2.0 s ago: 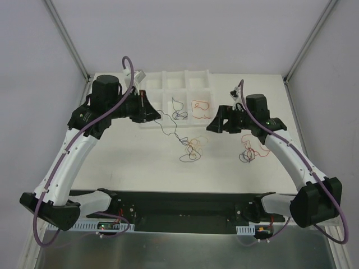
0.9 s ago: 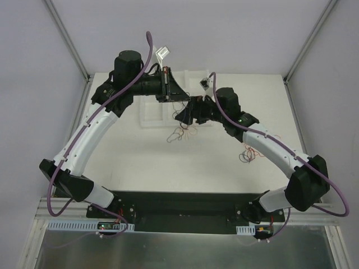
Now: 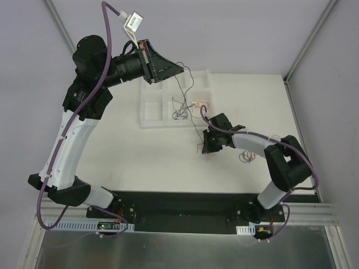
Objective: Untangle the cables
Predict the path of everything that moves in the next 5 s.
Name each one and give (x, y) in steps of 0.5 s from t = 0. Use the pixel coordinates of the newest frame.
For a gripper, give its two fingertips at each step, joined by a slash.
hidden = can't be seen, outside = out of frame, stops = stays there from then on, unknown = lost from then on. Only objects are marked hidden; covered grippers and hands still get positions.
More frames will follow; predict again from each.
long dark cable: (190, 104) (170, 83) (130, 69) (151, 66) (164, 62) (166, 62) (166, 71) (178, 98) (176, 106) (175, 112) (174, 110)
yellow cable: (209, 151) (218, 156) (222, 157) (223, 158) stops
robot's left gripper: (182, 66)/(183, 66) (151, 37)/(152, 37) (116, 2)/(117, 2) (139, 11)/(140, 10) (150, 8)/(151, 8) (156, 8)/(156, 8) (166, 29)/(167, 28) (176, 73)/(176, 73) (178, 95)/(179, 95) (174, 109)/(180, 107) (167, 104)/(181, 99)
robot's right gripper: (203, 152)/(203, 152) (213, 156)/(214, 156) (215, 154)/(216, 155) (216, 158)/(217, 158) (217, 159)/(217, 159) (219, 158)/(220, 158) (220, 158)/(220, 158) (220, 158)/(221, 158) (221, 159)/(222, 159) (222, 159)/(223, 159) (218, 159)/(219, 159)

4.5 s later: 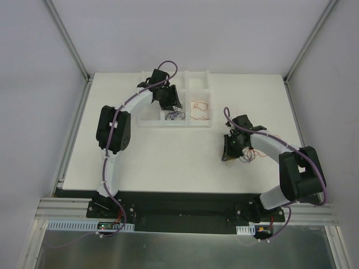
yellow cable: (228, 159) (224, 159) (204, 165) (204, 165) (204, 165) (202, 162) (199, 159) (198, 153) (201, 142) (208, 126) (220, 124)
robot's left gripper: (173, 109)/(180, 107) (166, 104)/(180, 100) (160, 150)/(173, 148) (193, 156)/(199, 158) (195, 157)/(202, 162) (182, 165)/(190, 170) (190, 160)/(196, 162) (194, 142)/(204, 145) (185, 141)/(197, 142) (146, 140)/(161, 138) (148, 125)/(163, 124)
robot's right gripper: (222, 159)/(223, 159) (217, 159)/(218, 159) (195, 157)/(206, 155) (212, 162)/(216, 163) (211, 165)/(216, 165) (211, 163)/(216, 163) (211, 160)/(211, 160) (209, 149)/(209, 149) (212, 137)/(212, 137) (243, 113)/(243, 113) (233, 110)/(233, 110)

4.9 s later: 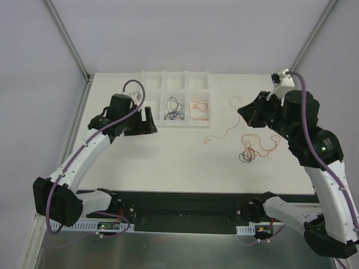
yellow cable: (227, 124) (198, 129) (198, 146) (193, 136) (194, 132) (193, 137) (166, 109) (152, 98) (150, 102) (148, 106) (150, 114)
robot's left gripper: (141, 131)/(157, 130) (181, 105)/(191, 115) (203, 113)/(211, 122) (210, 122)/(217, 130) (214, 117)/(215, 118) (195, 99)/(196, 99) (157, 61)/(158, 61) (147, 65)/(148, 65) (145, 74)/(146, 74) (146, 83)/(147, 82) (143, 95)/(153, 94)
robot's right gripper: (239, 109)/(239, 109) (214, 120)/(214, 120) (210, 120)/(210, 120) (212, 116)/(212, 116) (214, 112)/(214, 112) (242, 107)/(257, 113) (244, 119)/(260, 125) (248, 124)/(264, 130) (250, 123)/(267, 129) (247, 122)/(264, 129) (242, 125)/(257, 132)

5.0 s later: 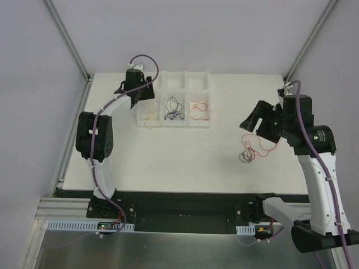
yellow cable: (150, 115) (150, 115) (150, 114) (153, 106) (153, 106) (153, 108) (153, 110) (154, 116) (154, 114) stops
robot's left gripper: (142, 95)/(153, 93) (154, 104)/(162, 105) (158, 119)/(166, 123) (157, 123)/(162, 126) (150, 123)/(162, 127) (153, 122)/(160, 122) (157, 126)/(158, 127) (154, 105)/(155, 105) (145, 117)/(154, 115) (151, 139)/(157, 133) (156, 133)/(156, 132)

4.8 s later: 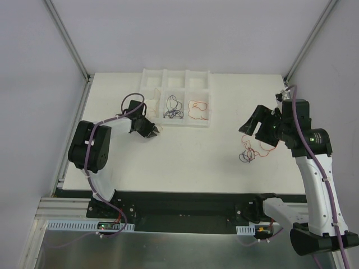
yellow cable: (154, 114) (153, 106) (151, 98) (149, 97) (148, 97) (148, 99) (148, 100) (150, 101) (150, 105) (149, 114) (148, 119)
robot's left gripper: (156, 134)/(158, 131) (151, 127)/(152, 126) (151, 103)/(152, 102) (148, 112)/(148, 112) (139, 110)/(140, 110) (137, 118)/(138, 118) (135, 118)/(136, 118) (143, 106)/(143, 106) (150, 108)/(151, 108) (140, 108)/(152, 106) (140, 126)/(152, 122)

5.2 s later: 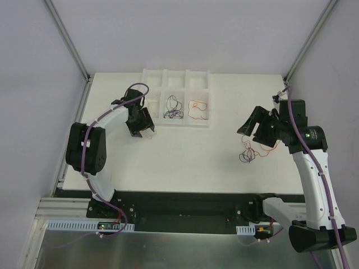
yellow cable: (148, 119) (148, 119) (148, 116) (148, 111) (149, 108) (149, 109) (145, 115) (144, 114) (143, 113) (146, 108) (149, 107)
robot's left gripper: (142, 136)/(153, 130) (143, 134)/(158, 129) (148, 133)/(150, 133) (148, 113)/(149, 113) (150, 103)/(151, 103) (145, 105)/(153, 106) (140, 91)/(153, 90) (129, 129)/(143, 127) (135, 128)/(136, 128) (139, 108)/(140, 108) (157, 101)/(157, 101)
robot's right gripper: (239, 131)/(253, 138) (239, 131)/(253, 138) (239, 131)/(253, 138) (239, 131)/(253, 138) (241, 135)/(256, 142) (241, 136)/(256, 143) (240, 135)/(254, 142) (240, 137)/(254, 144) stops

